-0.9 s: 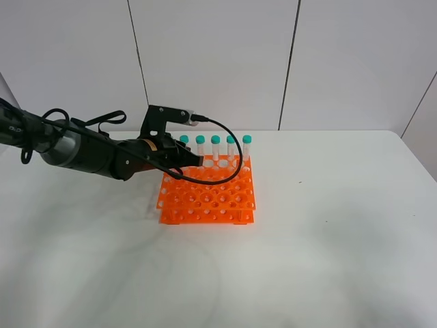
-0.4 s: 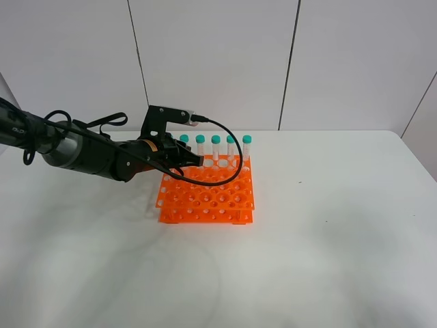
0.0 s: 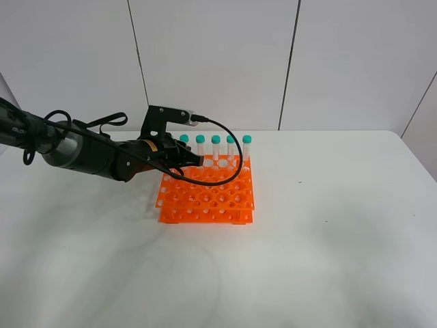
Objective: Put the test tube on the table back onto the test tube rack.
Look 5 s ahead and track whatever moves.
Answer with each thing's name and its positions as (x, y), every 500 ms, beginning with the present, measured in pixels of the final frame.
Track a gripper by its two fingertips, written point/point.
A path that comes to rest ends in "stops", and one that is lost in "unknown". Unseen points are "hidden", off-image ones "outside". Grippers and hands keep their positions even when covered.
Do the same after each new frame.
clear test tube with teal cap: (186, 158) (186, 158) (186, 159) (185, 161) (184, 164) stops
black robot gripper: (193, 158)/(184, 150) (193, 158)/(184, 150) (193, 159)/(184, 151) (192, 162)/(183, 154) (191, 165)/(182, 157) (191, 167)/(182, 160) (193, 168)/(181, 160) (195, 169)/(180, 160) (195, 165)/(179, 155) (196, 156)/(180, 145) (176, 148)/(160, 136)

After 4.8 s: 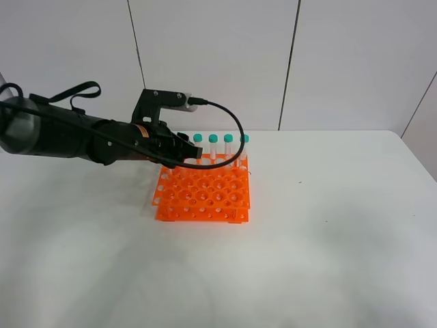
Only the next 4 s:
black robot gripper: (197, 151)/(182, 139) (153, 145)/(137, 133) (109, 138)/(92, 127) (65, 132)/(47, 121) outside outside outside outside outside

